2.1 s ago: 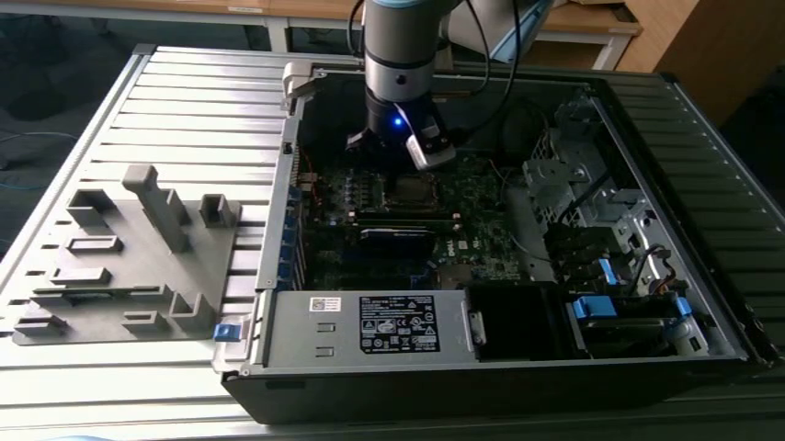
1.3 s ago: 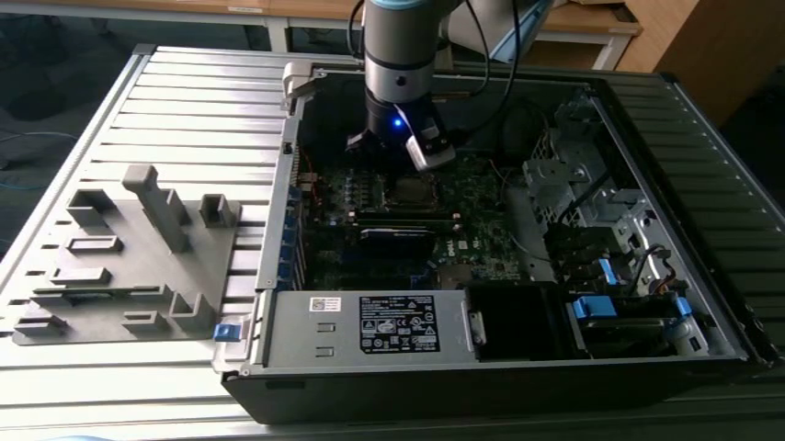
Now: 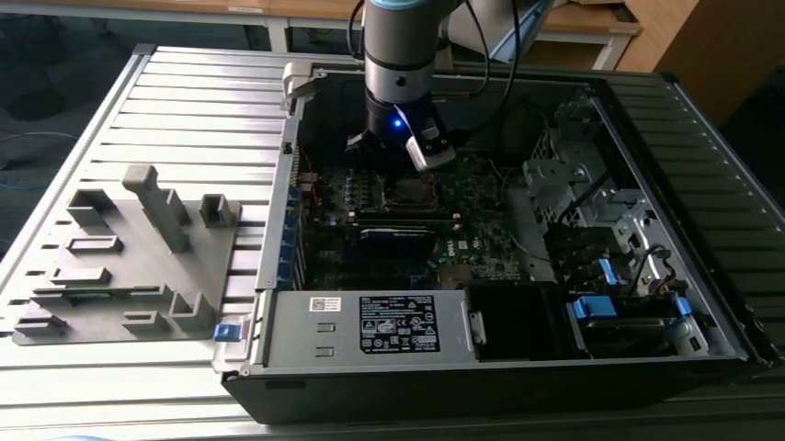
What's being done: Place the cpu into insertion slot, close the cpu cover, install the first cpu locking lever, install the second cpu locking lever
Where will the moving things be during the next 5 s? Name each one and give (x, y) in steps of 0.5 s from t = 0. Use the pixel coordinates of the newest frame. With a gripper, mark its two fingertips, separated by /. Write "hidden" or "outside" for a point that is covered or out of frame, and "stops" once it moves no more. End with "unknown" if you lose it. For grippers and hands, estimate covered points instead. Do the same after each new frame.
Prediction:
gripper: (395, 186)/(394, 186) (395, 186)/(394, 186) (395, 185)/(394, 185) (395, 183)/(395, 183) (395, 180)/(395, 180) (396, 176)/(395, 176) (396, 176)/(395, 176) (396, 176)/(396, 176) (401, 176)/(401, 176) (408, 176)/(407, 176) (415, 175)/(414, 175)

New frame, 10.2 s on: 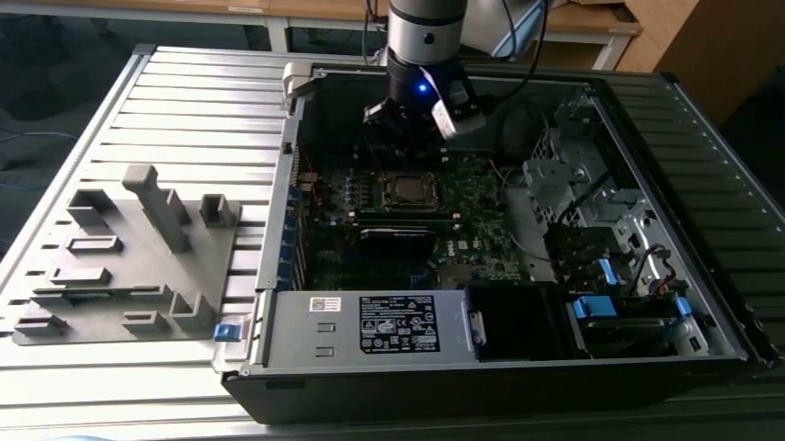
gripper: (412, 165)/(411, 165) (407, 165)/(407, 165) (402, 165)/(402, 165) (397, 166)/(397, 166) (397, 166)/(396, 166) (397, 164)/(396, 164) (397, 161)/(397, 161) (397, 159)/(397, 159) (394, 160)/(393, 160) (385, 160)/(384, 160) (377, 160)/(377, 160)

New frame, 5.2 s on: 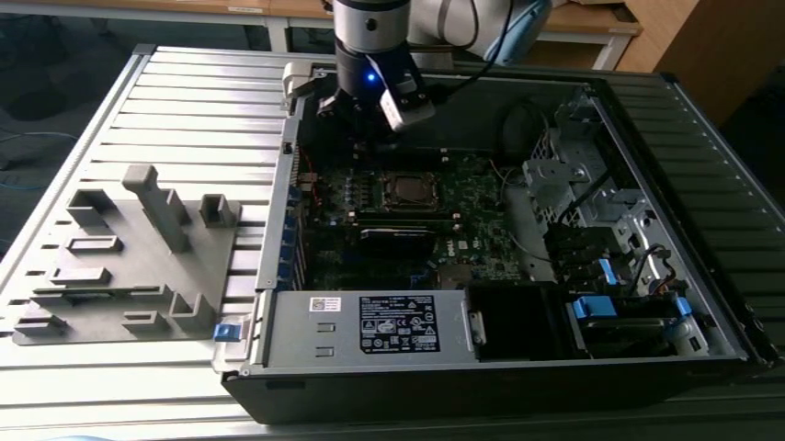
gripper: (376, 160)/(375, 160) (375, 160)/(374, 160) (374, 157)/(374, 157) (372, 157)/(371, 157) (368, 157)/(368, 157) (367, 155)/(367, 155) (367, 153)/(367, 153) (364, 153)/(364, 153) (363, 148)/(363, 148) stops

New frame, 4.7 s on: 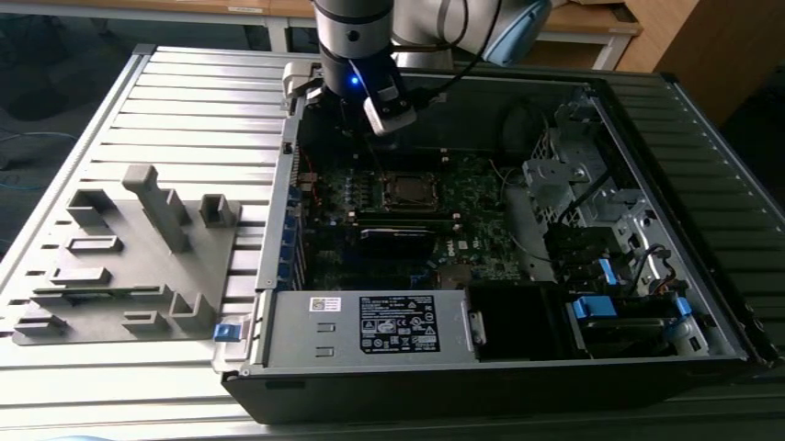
gripper: (363, 144)/(363, 144) (362, 145)/(362, 145) (362, 143)/(362, 143) (363, 142)/(363, 142) (365, 142)/(364, 142) (367, 142)/(367, 142) (373, 142)/(372, 142) (376, 142)/(376, 142) (379, 142)/(379, 142) stops

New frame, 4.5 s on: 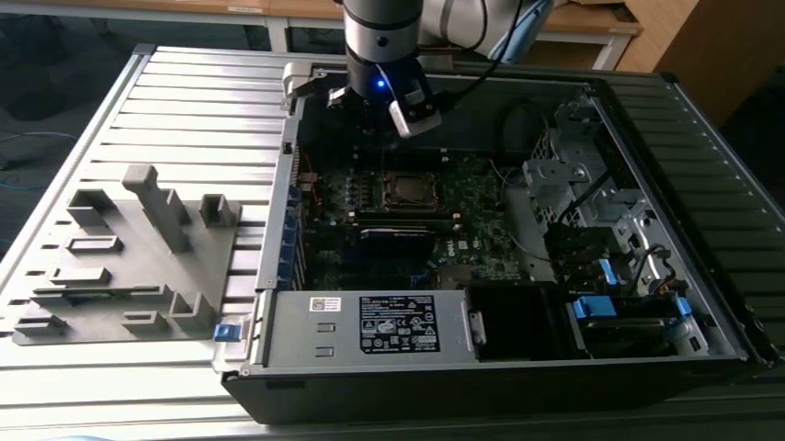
metal cpu locking lever: (384, 152) (385, 152) (388, 153) (393, 156) (399, 159) stops

